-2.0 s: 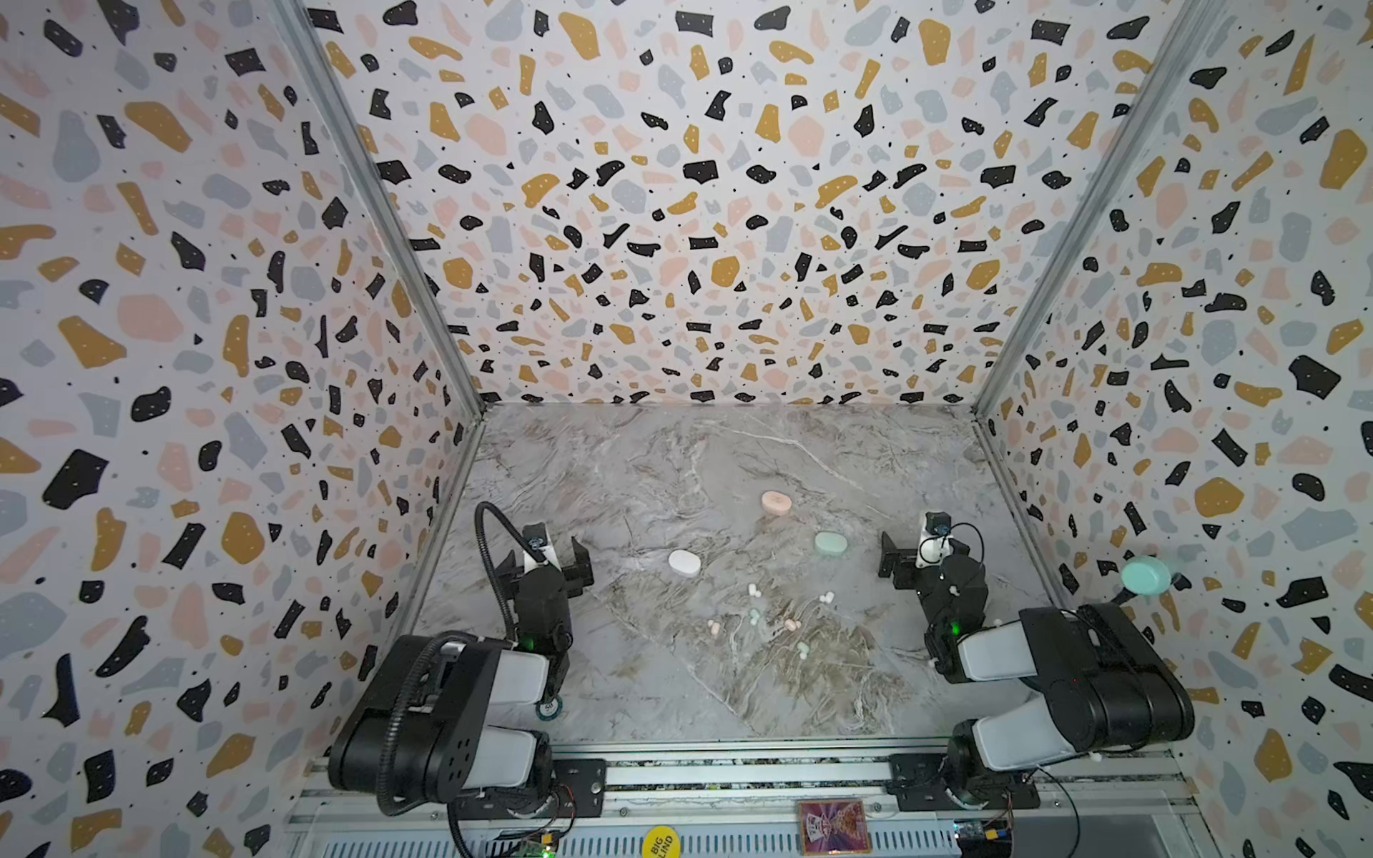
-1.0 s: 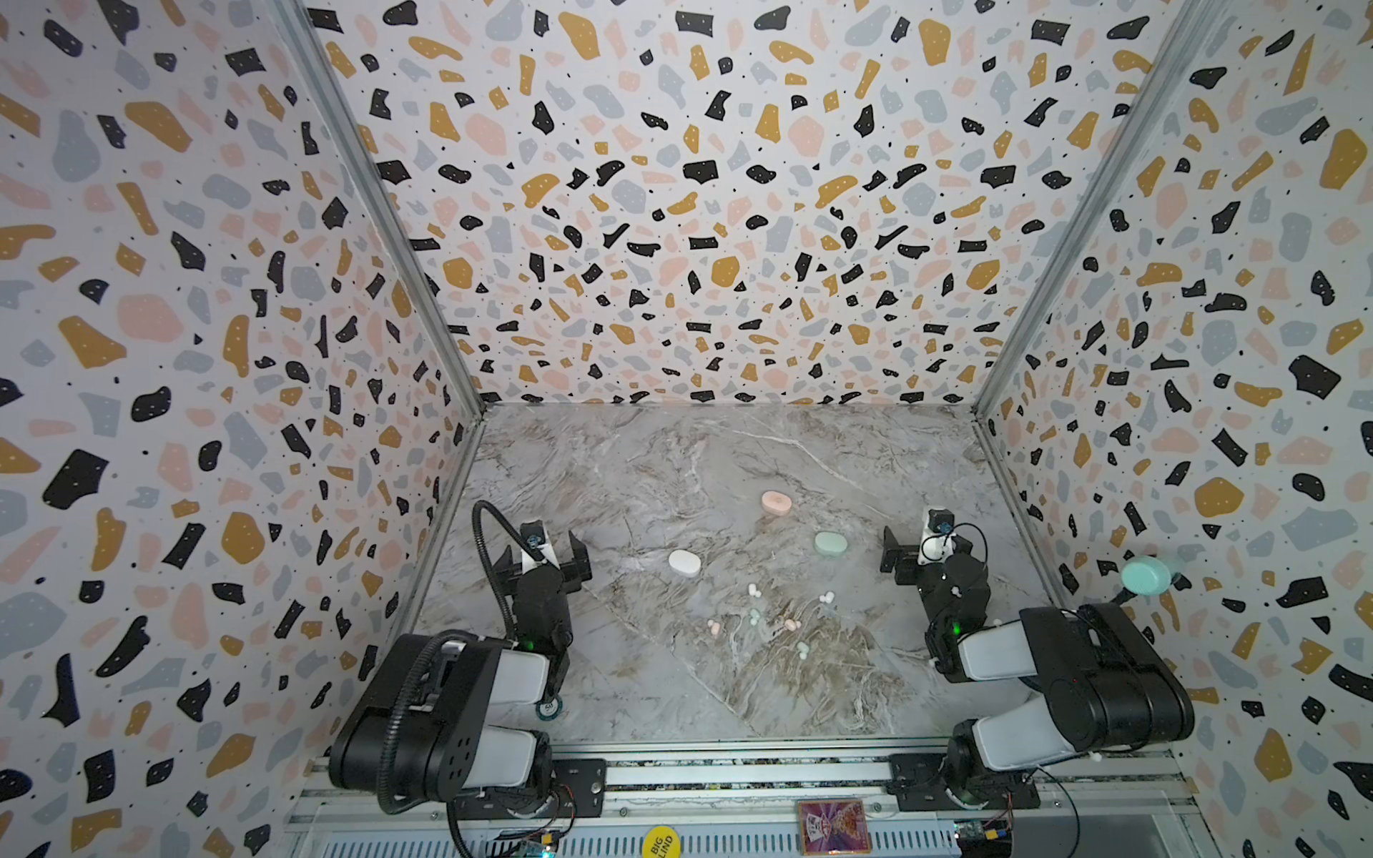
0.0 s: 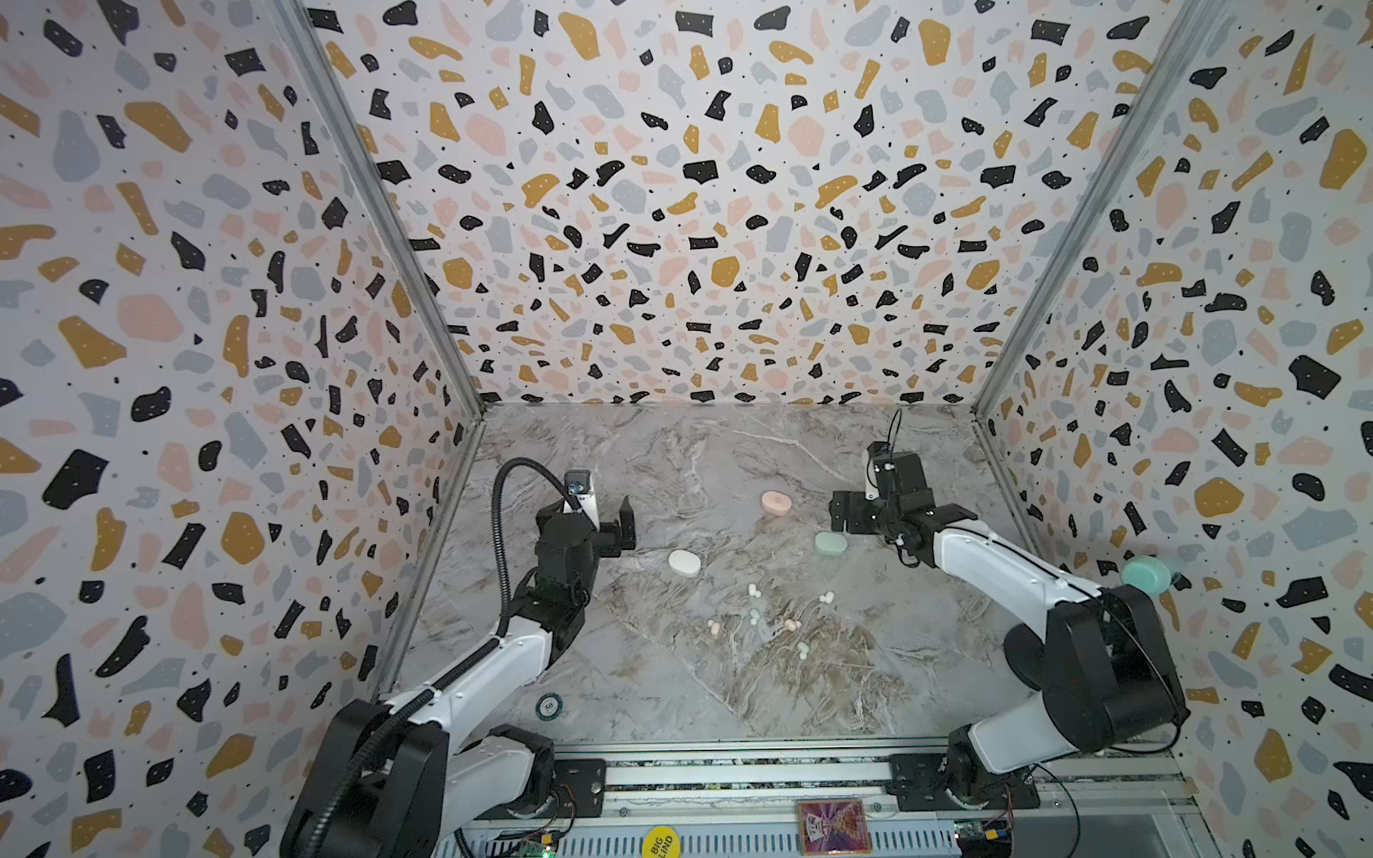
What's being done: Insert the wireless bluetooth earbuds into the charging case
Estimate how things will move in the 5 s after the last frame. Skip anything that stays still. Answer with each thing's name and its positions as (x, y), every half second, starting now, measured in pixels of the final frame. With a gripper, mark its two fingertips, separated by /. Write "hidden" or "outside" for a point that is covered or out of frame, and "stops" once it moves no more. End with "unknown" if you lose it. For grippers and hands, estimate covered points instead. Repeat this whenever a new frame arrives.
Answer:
mint green charging case: (830, 543) (830, 543) (830, 543) (830, 543) (829, 542) (824, 538) (798, 545) (792, 538) stops
robot's left gripper: (568, 499)/(625, 500) (614, 495)/(664, 502) (618, 496)/(668, 504) (618, 497)/(668, 505) (652, 499)/(700, 516) (735, 525)/(768, 566) (788, 526)/(810, 575) (792, 531)/(808, 569) (789, 527)/(805, 562) stops
robot's right gripper: (833, 506)/(880, 508) (811, 537)/(854, 545) (813, 539)/(851, 547) (816, 539)/(845, 545) (810, 541)/(840, 546) (803, 539)/(834, 541) (782, 543)/(811, 542) stops

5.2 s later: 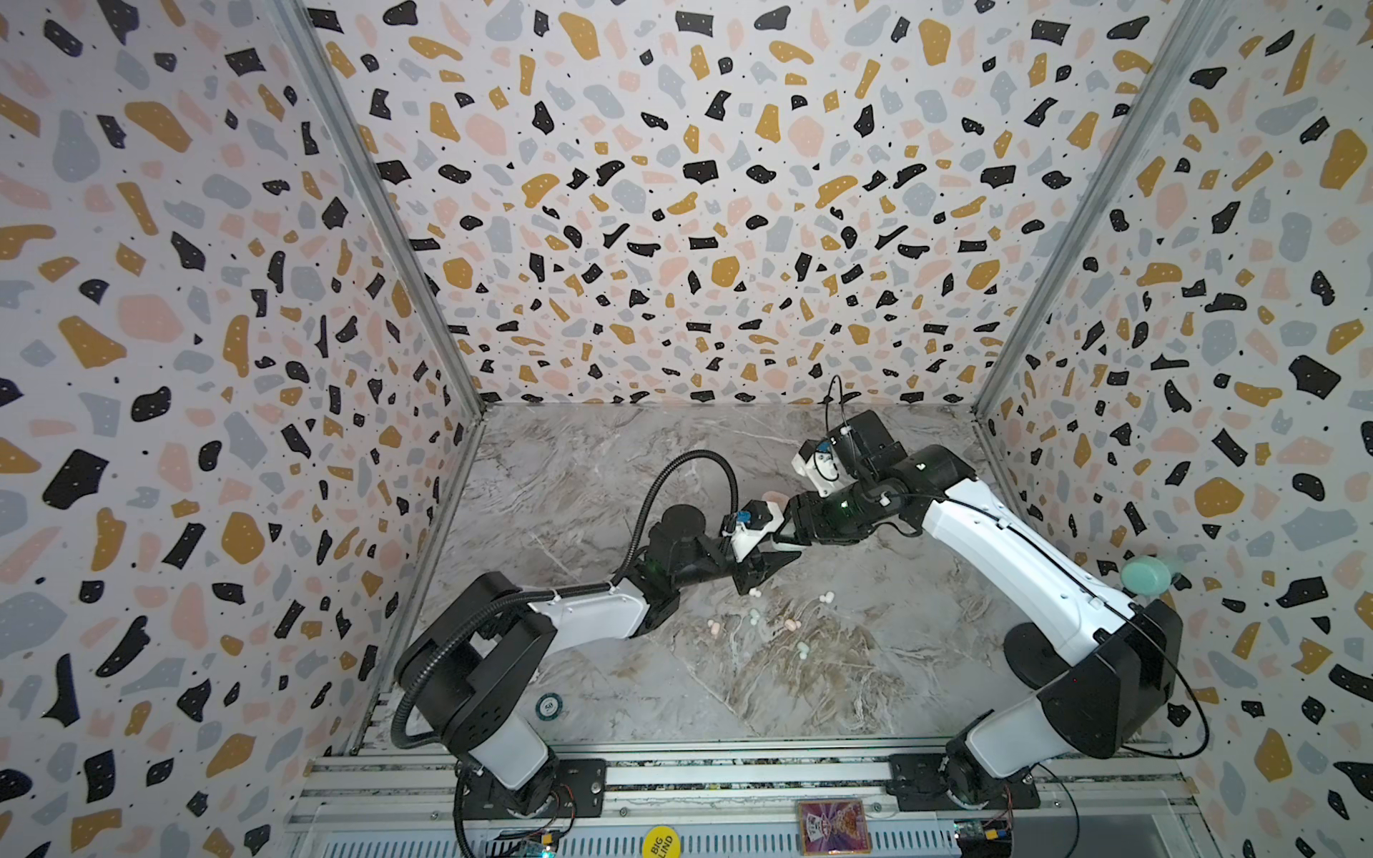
mint green charging case: (787, 543) (785, 543) (783, 549) (782, 560) (781, 566) (781, 569) (781, 571) (780, 569) (779, 562) (775, 549) (760, 520)
robot's left gripper: (791, 533)/(801, 555) (789, 532)/(800, 554) (785, 547)/(795, 568) (788, 559)/(793, 582) (788, 564)/(793, 587) (787, 568)/(792, 591) (786, 571)/(791, 594) (785, 569)/(790, 592) (784, 570)/(789, 593) (783, 559)/(789, 581) (765, 528)/(773, 548)
robot's right gripper: (773, 537)/(802, 538) (771, 536)/(802, 537) (792, 522)/(832, 522) (793, 549)/(820, 510) (776, 581)/(794, 533) (782, 577)/(801, 532) (782, 581)/(801, 536) (785, 581)/(805, 537) (791, 542)/(819, 503) (793, 535)/(829, 494) (807, 542)/(850, 516)

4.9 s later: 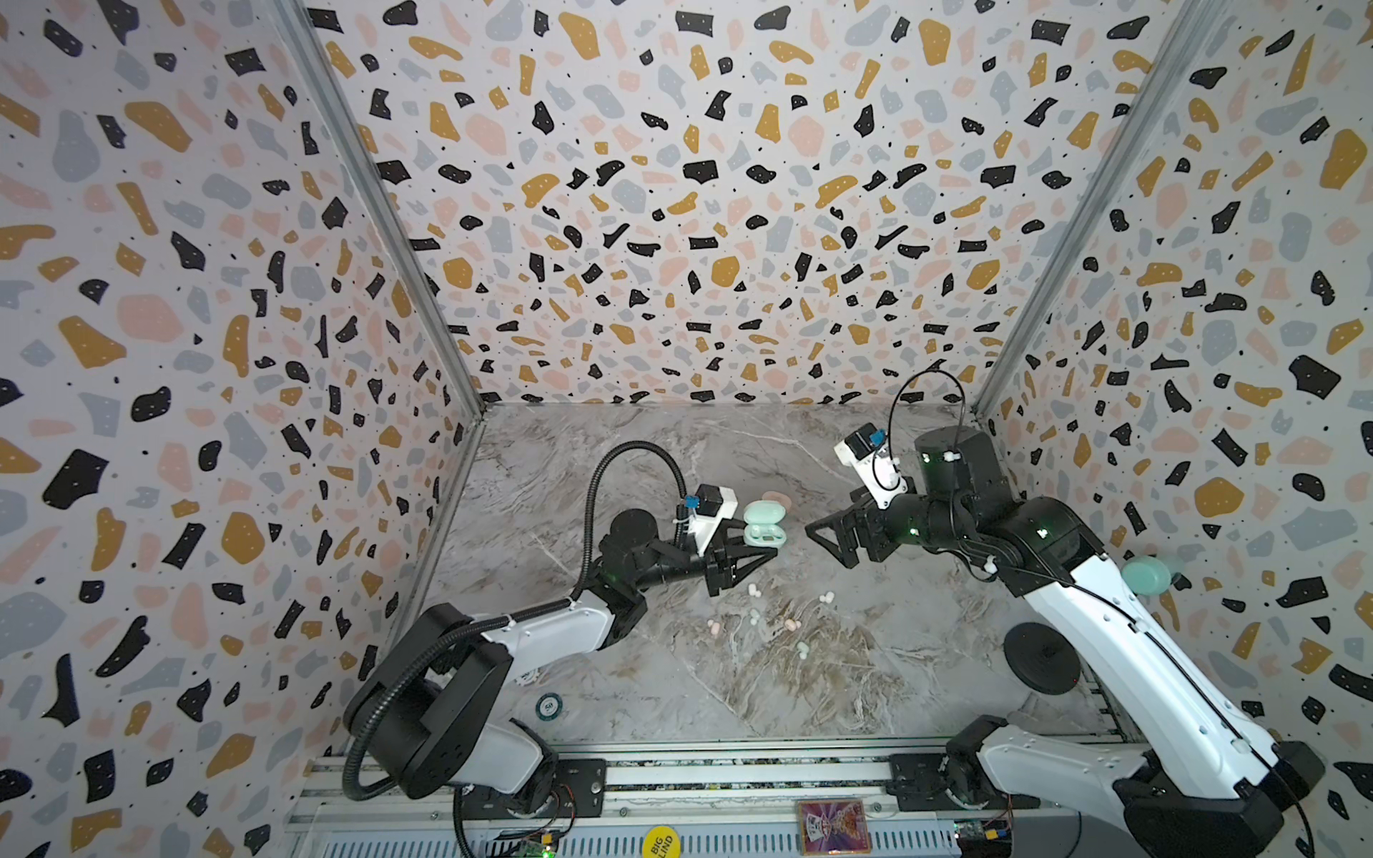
mint green charging case: (764, 523) (746, 515) (735, 520) stops
mint green earbud: (802, 650) (802, 650) hidden hidden hidden hidden hidden hidden (865, 661) hidden hidden
robot's left gripper: (769, 533)/(777, 553) (749, 521)/(758, 541) (735, 526)/(746, 545) stops
robot's right gripper: (806, 530)/(848, 499) (793, 626)/(836, 615) (792, 652)/(824, 649) (800, 651)/(832, 647) (845, 647)/(878, 647) (826, 651)/(859, 651) (826, 656)/(861, 652) (861, 644)/(896, 642) (840, 643)/(876, 645) (849, 661)/(881, 664) (834, 663)/(853, 666)

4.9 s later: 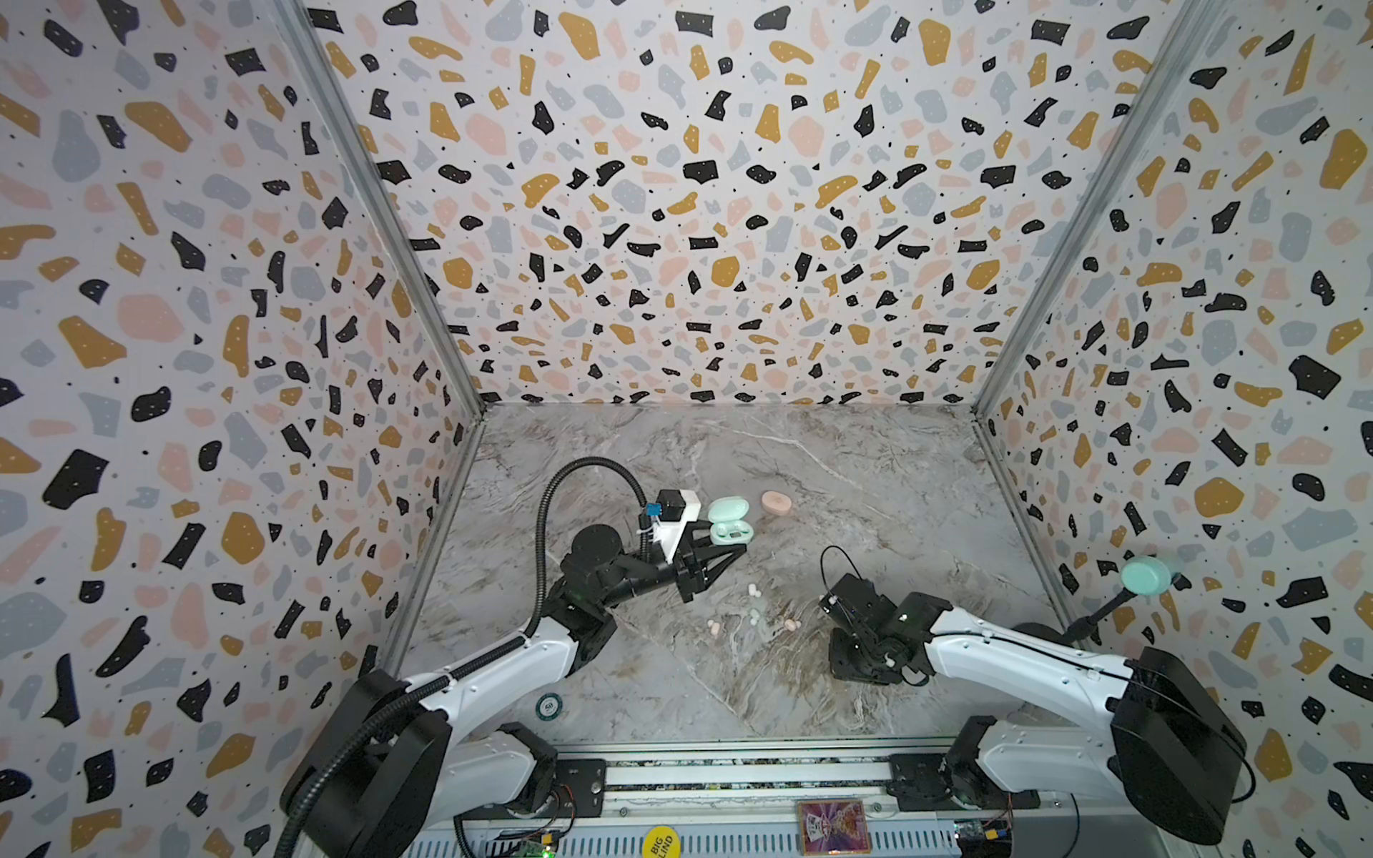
robot's right gripper: (836, 664)/(857, 668) (842, 665)/(861, 669) (853, 660)/(872, 664) (852, 659)/(876, 664) (849, 647)/(872, 655) (850, 649)/(872, 656) (849, 646)/(871, 651) (853, 643)/(875, 648) (853, 650)/(871, 654) stops

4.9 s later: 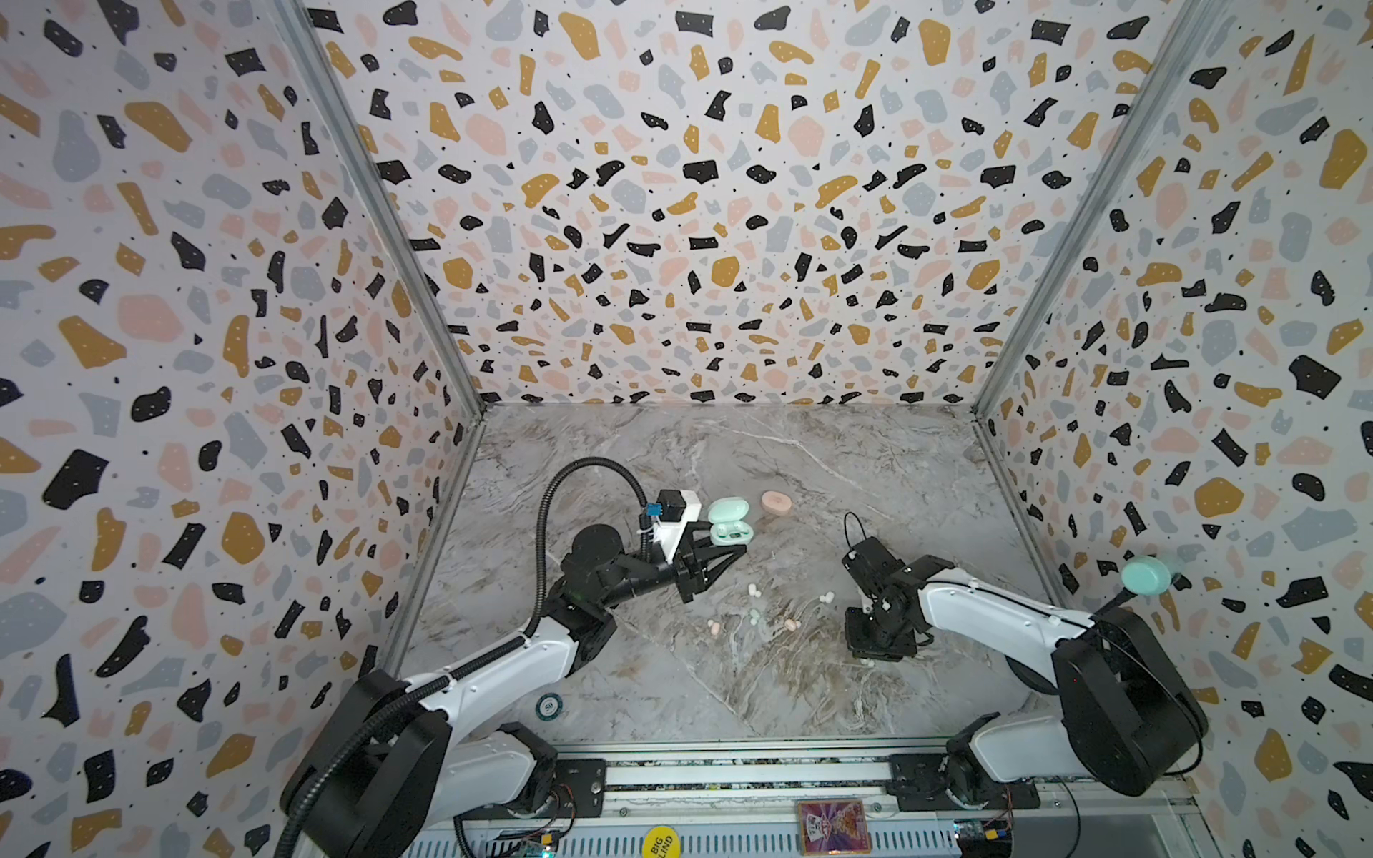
mint green charging case: (729, 521) (729, 521) (729, 521) (731, 523) (744, 518) (762, 520) (775, 526) stops
mint green earbud: (865, 661) (865, 661) (865, 661) hidden (800, 532) (793, 529) (785, 534) (779, 538) stops
robot's left gripper: (733, 529)/(743, 547) (733, 529)/(744, 548) (733, 529)/(744, 548) (734, 531)/(745, 549) (749, 529)/(757, 547) (770, 529)/(776, 550) (782, 534)/(787, 556) stops
robot's right gripper: (854, 654)/(869, 656) (854, 656)/(867, 657) (856, 657)/(865, 658) (845, 636)/(852, 637) (809, 543)/(816, 543) (796, 522)/(800, 521) (790, 531)/(792, 529) (781, 536)/(783, 534) stops

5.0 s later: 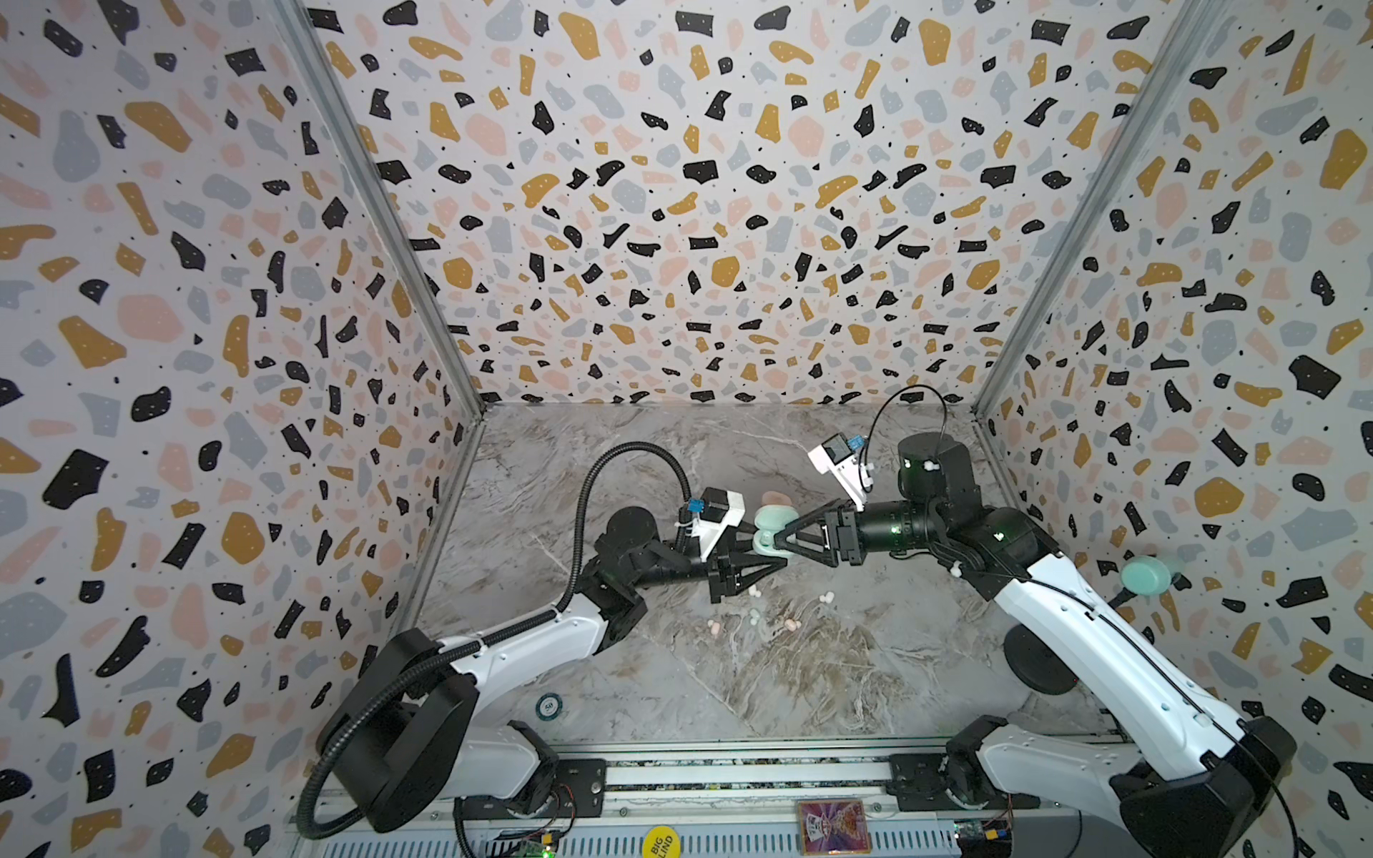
mint green charging case: (775, 530) (772, 528) (771, 528) (737, 515) (695, 491) (682, 483) stops
mint green earbud: (772, 543) (770, 541) (768, 541) (737, 526) (696, 502) (684, 493) stops
mint green earbud: (755, 618) (755, 618) (755, 618) (755, 618) hidden hidden hidden hidden (787, 613) stops
robot's left gripper: (781, 540)/(786, 563) (781, 538)/(786, 562) (780, 536)/(786, 559) (744, 529)/(753, 547) (698, 497)/(711, 513) (686, 491)/(701, 505) stops
robot's right gripper: (775, 538)/(786, 530) (770, 538)/(784, 527) (772, 534)/(790, 521) (779, 574)/(802, 556) (757, 624)/(792, 616) (748, 611)/(775, 605) (745, 614)/(772, 606) (777, 607)/(804, 600) (787, 593)/(814, 589) (779, 600)/(798, 599) (781, 605)/(795, 604)

